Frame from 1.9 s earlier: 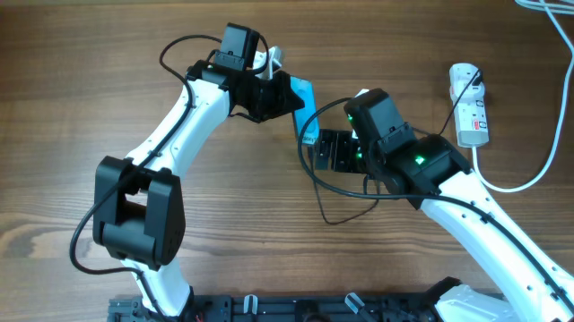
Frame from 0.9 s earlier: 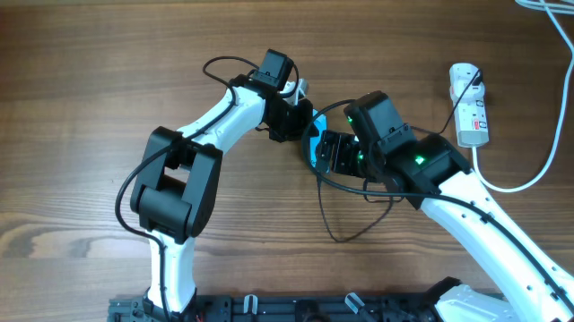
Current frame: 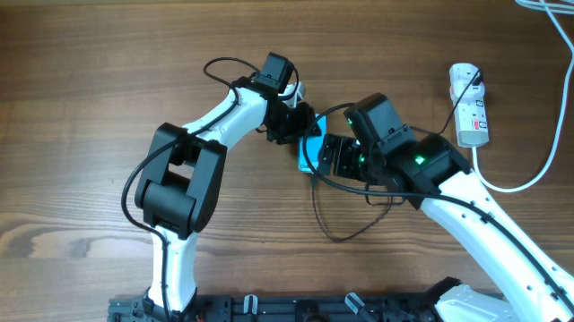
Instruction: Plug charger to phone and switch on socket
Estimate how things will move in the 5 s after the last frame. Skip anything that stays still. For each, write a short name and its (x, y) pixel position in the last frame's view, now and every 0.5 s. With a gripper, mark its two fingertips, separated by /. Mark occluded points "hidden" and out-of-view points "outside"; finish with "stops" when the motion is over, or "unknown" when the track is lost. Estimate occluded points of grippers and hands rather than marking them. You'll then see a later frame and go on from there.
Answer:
robot's left gripper: (304, 138)/(322, 134) (277, 134)/(312, 125) (218, 67)/(264, 56) stops
robot's right gripper: (322, 155)/(367, 164) (335, 160)/(381, 168) (461, 93)/(502, 121) (502, 94)/(533, 126) (498, 95)/(529, 124) (492, 100)/(523, 128) (486, 106)/(516, 134) (484, 103)/(514, 130) (483, 102)/(512, 130) stops

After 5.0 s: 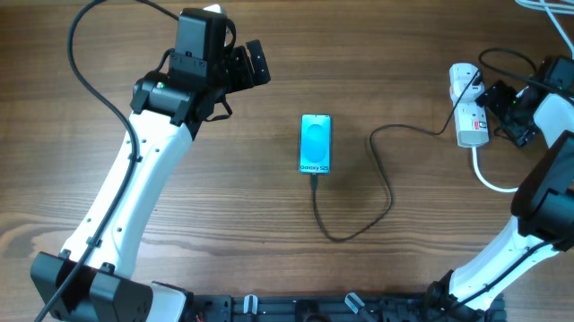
robot's right gripper: (481, 103)/(509, 131) (502, 105)/(534, 137) (480, 85)/(522, 118) (440, 169)/(486, 187) (435, 185)/(473, 210) (414, 166)/(463, 163) (412, 166)/(463, 159) (402, 169)/(452, 160) stops

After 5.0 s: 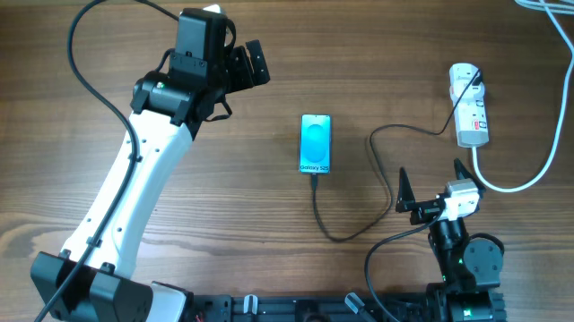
robot's left gripper: (216, 69)/(262, 58) (215, 69)/(262, 58) (209, 87)/(256, 81) (188, 119)/(233, 120) (176, 152)/(221, 157) (173, 166)/(218, 172) (162, 165)/(209, 169) (159, 169)/(206, 171) (148, 170)/(198, 170) stops

